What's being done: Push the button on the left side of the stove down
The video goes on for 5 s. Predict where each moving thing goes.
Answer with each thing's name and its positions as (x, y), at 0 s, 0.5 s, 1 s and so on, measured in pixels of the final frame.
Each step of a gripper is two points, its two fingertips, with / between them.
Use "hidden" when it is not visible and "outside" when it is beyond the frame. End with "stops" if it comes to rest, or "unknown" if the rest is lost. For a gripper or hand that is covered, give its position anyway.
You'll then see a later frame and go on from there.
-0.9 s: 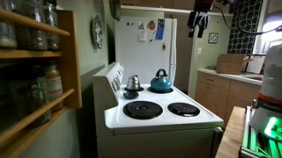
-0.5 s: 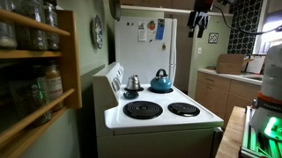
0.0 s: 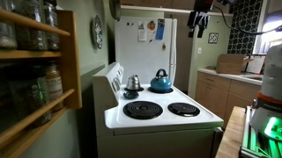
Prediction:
gripper: (198, 38)/(190, 38) (198, 38)/(190, 38) (193, 39)/(185, 38) (170, 50)/(163, 46) (157, 63)/(154, 61) (145, 68)/(145, 68) (139, 67)/(138, 67) (138, 67)/(138, 67) (132, 68)/(132, 68) (128, 74)/(128, 74) (123, 78)/(123, 78)

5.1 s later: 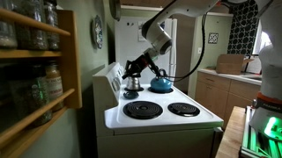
gripper: (123, 79)/(123, 79) (120, 81)/(119, 80) (118, 81)/(118, 81) (118, 81)/(118, 81) (118, 81)/(118, 81) (118, 80)/(118, 80) (115, 77)/(115, 76) (115, 76)/(115, 76) (121, 74)/(121, 74) (145, 74)/(140, 70) (161, 66)/(153, 64)

